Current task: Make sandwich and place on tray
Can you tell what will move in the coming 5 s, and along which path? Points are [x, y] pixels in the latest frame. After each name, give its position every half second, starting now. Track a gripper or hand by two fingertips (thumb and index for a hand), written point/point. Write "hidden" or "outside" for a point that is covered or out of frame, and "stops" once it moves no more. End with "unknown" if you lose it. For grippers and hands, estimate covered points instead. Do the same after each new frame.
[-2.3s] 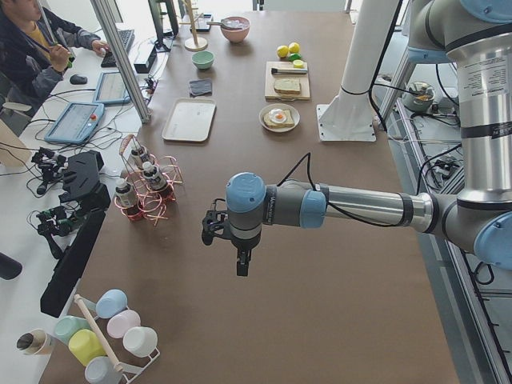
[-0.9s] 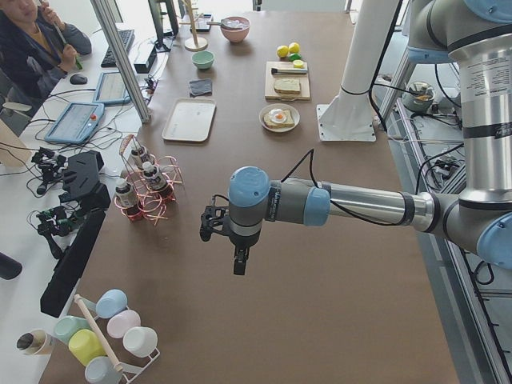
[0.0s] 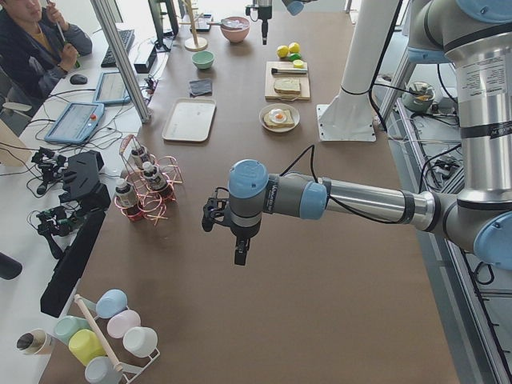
top bread slice: [287, 86] [287, 86] [287, 86] [287, 85] [286, 85] [284, 88] [281, 100] [279, 108] [279, 111] stops
robot's right gripper: [265, 46]/[265, 41] [278, 67]/[278, 62] [286, 80]/[286, 75] [287, 83]/[287, 79] [286, 83]/[286, 82] [283, 80]/[283, 80] [280, 93]/[280, 92] [278, 102]/[277, 102] [278, 106]/[278, 106] stops

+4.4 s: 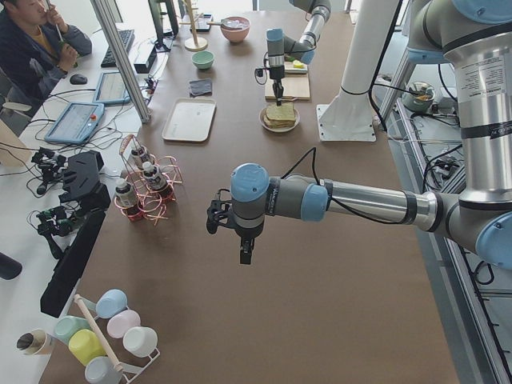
top bread slice: [280, 113] [280, 113] [281, 113] [281, 114] [281, 114] [281, 114] [281, 114] [281, 114] [282, 114] [269, 112] [252, 109]
round white plate: [279, 118] [279, 118] [279, 118] [279, 118] [279, 118] [279, 118] [279, 118] [280, 118] [281, 118] [268, 115] [252, 113]
bread slice with fried egg: [278, 118] [278, 118] [278, 118] hidden hidden hidden [278, 118] [279, 118] [280, 118] [267, 116] [251, 114]
robot's left gripper: [246, 259]/[250, 232] [247, 258]/[250, 231] [245, 228]/[245, 204] [255, 180]/[252, 160] [275, 150]/[271, 134] [290, 141]/[287, 128] [292, 137]/[289, 126] [290, 137]/[288, 128] [289, 135]/[288, 129] [285, 129]/[285, 129] [266, 122]/[265, 121]
robot's right gripper: [279, 107]/[278, 107] [279, 108]/[278, 108] [272, 104]/[269, 100] [259, 82]/[258, 77] [254, 58]/[252, 53] [256, 47]/[253, 41] stops

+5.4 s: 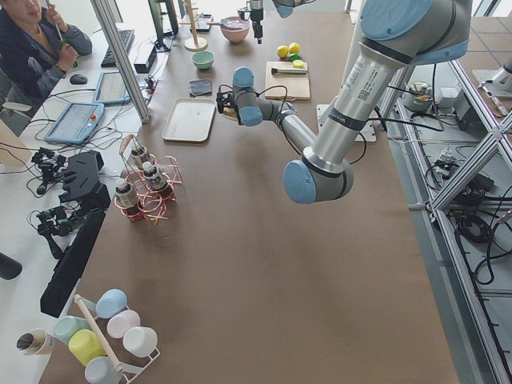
top bread slice: [238, 107] [211, 109] [195, 111] [191, 112] stops
round white plate: [238, 110] [210, 113] [195, 116] [190, 118] stops
bread slice with fried egg: [238, 111] [210, 114] [194, 116] [190, 118] stops
robot's left gripper: [239, 122]/[239, 122] [210, 124]/[210, 124] [197, 130]/[197, 129] [193, 130]/[193, 129] [192, 129]/[192, 129] [193, 137]/[193, 128] [204, 145]/[203, 131] [211, 180]/[216, 162] [213, 233]/[224, 210] [228, 273]/[240, 247] [240, 289]/[250, 261]
robot's right gripper: [260, 45]/[257, 39] [260, 45]/[257, 39] [260, 46]/[256, 40] [261, 47]/[257, 41] [261, 48]/[257, 42] [261, 48]/[257, 42] [259, 47]/[255, 41] [255, 40]/[252, 34] [254, 29]/[251, 23] [261, 16]/[257, 9] [265, 12]/[261, 5]

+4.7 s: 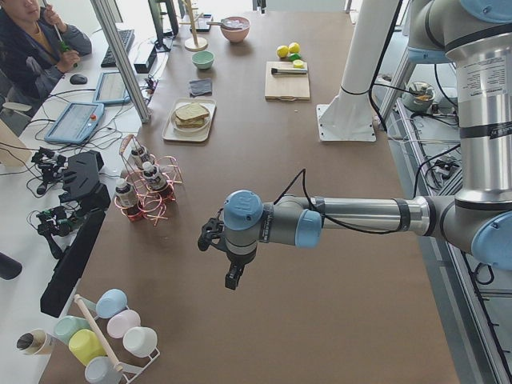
hand on the left: [70, 51]/[79, 54] [70, 48]/[79, 53] [70, 44]/[79, 52] [70, 47]/[79, 54] [70, 50]/[80, 56] [70, 50]/[79, 56] [69, 50]/[78, 56] [69, 50]/[78, 56] [66, 50]/[77, 56] [62, 50]/[76, 55] [58, 50]/[74, 54]
robot's left gripper: [234, 283]/[246, 256] [242, 287]/[250, 258] [244, 286]/[250, 257] [247, 282]/[253, 253] [250, 281]/[255, 252] [257, 285]/[260, 255] [257, 285]/[260, 255] [256, 284]/[260, 255] [253, 279]/[257, 250] [249, 278]/[254, 249] [248, 279]/[252, 250]

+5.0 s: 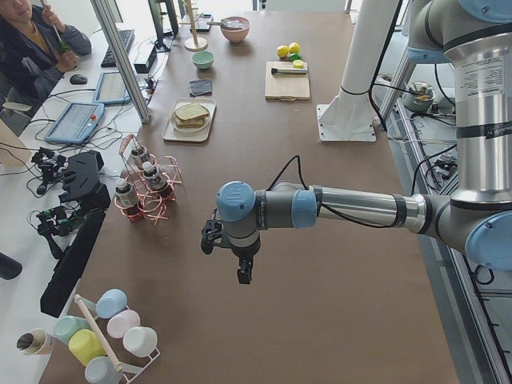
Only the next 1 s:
hand on the right: [44, 12]/[45, 6] [69, 22]/[71, 15] [93, 32]/[97, 25]

